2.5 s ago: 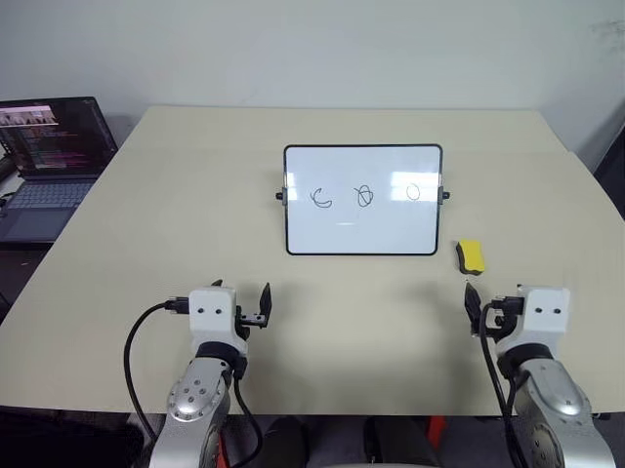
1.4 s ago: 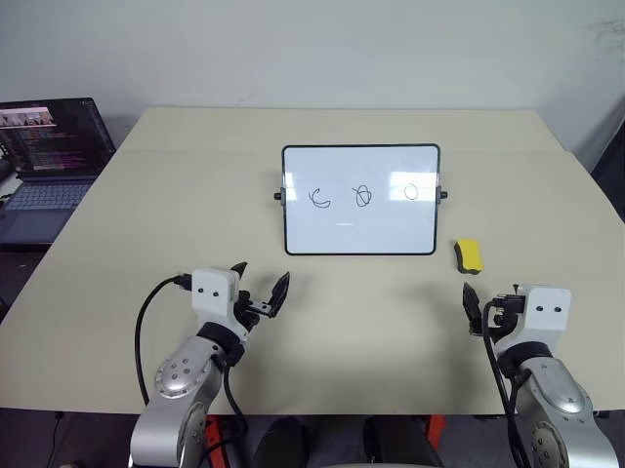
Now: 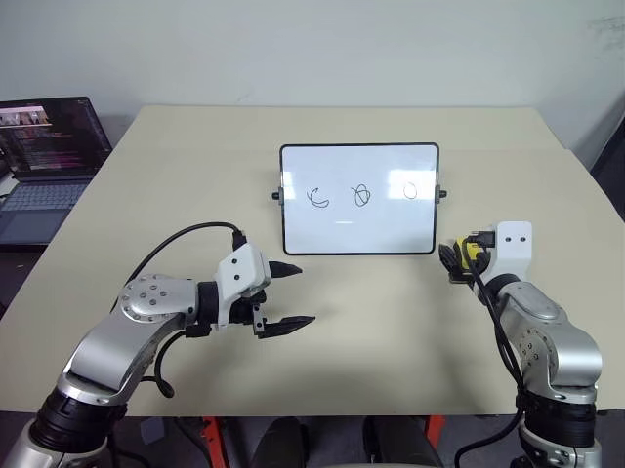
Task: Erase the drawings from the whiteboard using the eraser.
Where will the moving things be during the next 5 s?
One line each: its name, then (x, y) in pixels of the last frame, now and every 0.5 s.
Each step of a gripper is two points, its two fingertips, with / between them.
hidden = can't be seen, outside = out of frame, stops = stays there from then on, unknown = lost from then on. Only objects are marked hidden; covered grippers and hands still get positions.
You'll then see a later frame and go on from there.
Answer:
yellow and black eraser: (469, 256) (469, 256) (469, 256) (469, 256) (469, 256) (475, 254) (477, 245) (459, 202) (449, 182) (440, 167) (429, 159)
left gripper: (303, 270)/(315, 318) (305, 266)/(321, 313) (308, 264)/(326, 310) (311, 261)/(331, 306) (314, 259)/(333, 305) (314, 257)/(334, 302) (311, 254)/(331, 299) (304, 235)/(332, 269) (317, 223)/(345, 257) (324, 220)/(352, 255) (325, 220)/(352, 255)
right gripper: (439, 245)/(487, 246) (441, 246)/(488, 248) (442, 246)/(489, 249) (443, 247)/(490, 251) (451, 250)/(487, 253) (460, 249)/(485, 251) (463, 240)/(487, 240) (444, 199)/(470, 197) (437, 183)/(461, 179) (429, 169)/(452, 164) (418, 162)/(441, 157)

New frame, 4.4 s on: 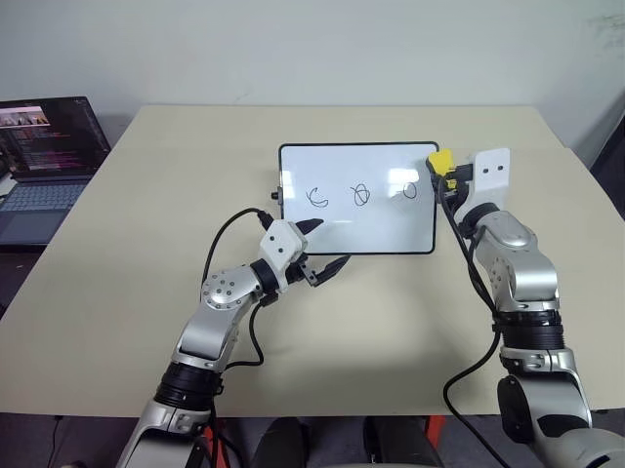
yellow and black eraser: (442, 170) (433, 156) (413, 169) (411, 187) (416, 226) (423, 206) (415, 200) (408, 194) (409, 213) (420, 224) (420, 215)
right gripper: (431, 172)/(454, 167) (422, 159)/(445, 154) (402, 174)/(426, 168) (401, 191)/(424, 186) (406, 230)/(429, 225) (413, 209)/(436, 204) (406, 203)/(428, 198) (398, 198)/(420, 193) (400, 216)/(422, 211) (411, 227)/(433, 223) (409, 218)/(432, 213)

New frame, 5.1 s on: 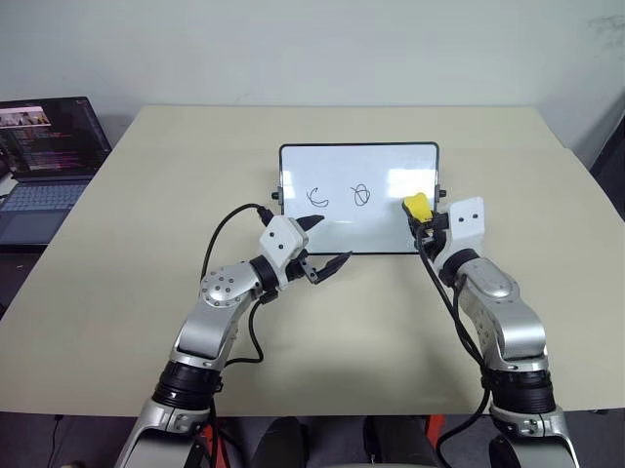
yellow and black eraser: (419, 212) (408, 196) (399, 185) (396, 171) (371, 167) (371, 186) (378, 175) (371, 193) (367, 210) (389, 215) (384, 173)
left gripper: (325, 216)/(353, 252) (305, 228)/(335, 260) (284, 213)/(319, 244) (281, 218)/(315, 249) (279, 218)/(312, 249) (281, 214)/(314, 245) (281, 211)/(315, 242) (281, 211)/(315, 242) (281, 211)/(314, 242) (281, 211)/(316, 242) (285, 208)/(319, 239)
right gripper: (408, 215)/(432, 210) (397, 202)/(419, 194) (389, 191)/(411, 183) (386, 177)/(409, 170) (362, 175)/(383, 166) (362, 193)/(382, 183) (369, 182)/(389, 173) (362, 200)/(381, 189) (358, 216)/(377, 205) (379, 222)/(398, 211) (374, 181)/(394, 170)

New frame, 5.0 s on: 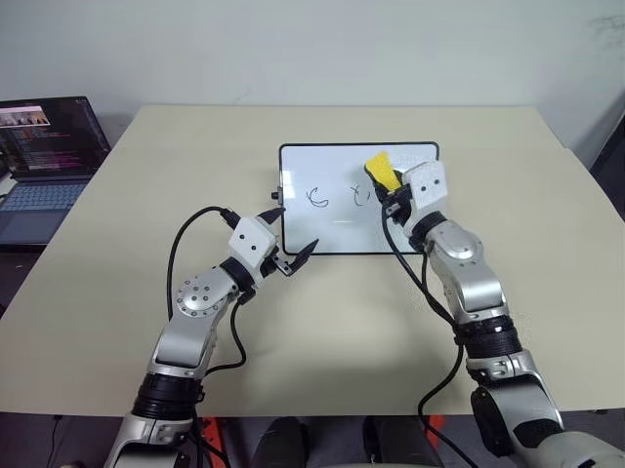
yellow and black eraser: (384, 173) (371, 178) (356, 212) (372, 222) (381, 183) (368, 193) (377, 201) (383, 198) (368, 199) (353, 200) (367, 211)
right gripper: (374, 181)/(394, 170) (362, 186)/(382, 175) (349, 218)/(366, 206) (363, 229)/(381, 216) (372, 192)/(392, 179) (359, 201)/(378, 188) (369, 208)/(387, 196) (375, 206)/(394, 193) (360, 207)/(378, 194) (346, 208)/(363, 195) (360, 218)/(378, 206)

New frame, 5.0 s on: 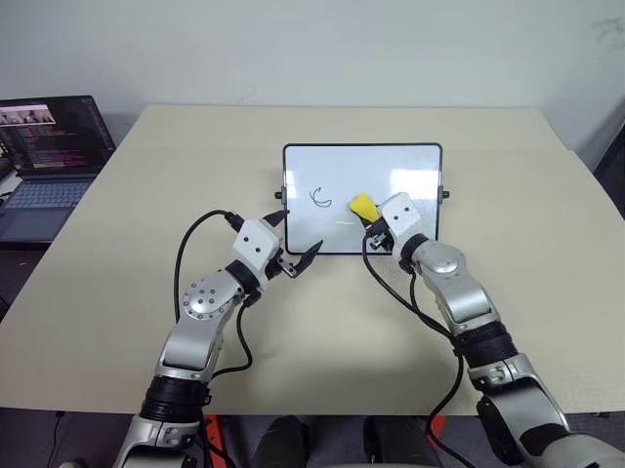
yellow and black eraser: (367, 211) (377, 216) (398, 227) (401, 209) (401, 209) (386, 188) (370, 169) (324, 175) (320, 178) (321, 183) (317, 211)
left gripper: (290, 211)/(323, 240) (290, 211)/(323, 240) (292, 211)/(325, 240) (291, 211)/(324, 241) (291, 211)/(324, 241) (269, 217)/(303, 246) (262, 227)/(298, 254) (264, 228)/(298, 254) (266, 227)/(301, 253) stops
right gripper: (360, 218)/(378, 206) (369, 223)/(387, 211) (390, 233)/(408, 221) (392, 216)/(412, 205) (392, 216)/(412, 205) (376, 196)/(397, 185) (361, 178)/(381, 166) (316, 183)/(334, 170) (313, 187)/(330, 173) (315, 191)/(331, 177) (311, 219)/(326, 204)

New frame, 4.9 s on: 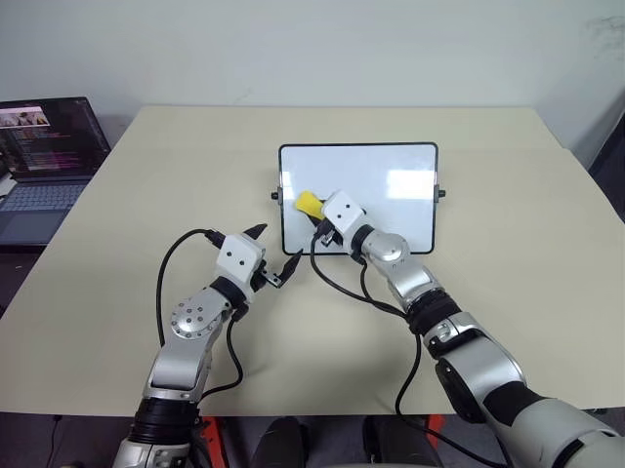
yellow and black eraser: (313, 208) (332, 225) (338, 186) (332, 179) (323, 187) (322, 196) (330, 190) (337, 184) (313, 188) (309, 195) (322, 215)
right gripper: (308, 215)/(322, 201) (325, 232)/(340, 217) (331, 194)/(347, 180) (325, 188)/(342, 173) (317, 195)/(333, 180) (316, 204)/(331, 190) (323, 199)/(339, 184) (329, 193)/(347, 177) (308, 197)/(324, 183) (304, 203)/(320, 188) (316, 223)/(332, 209)

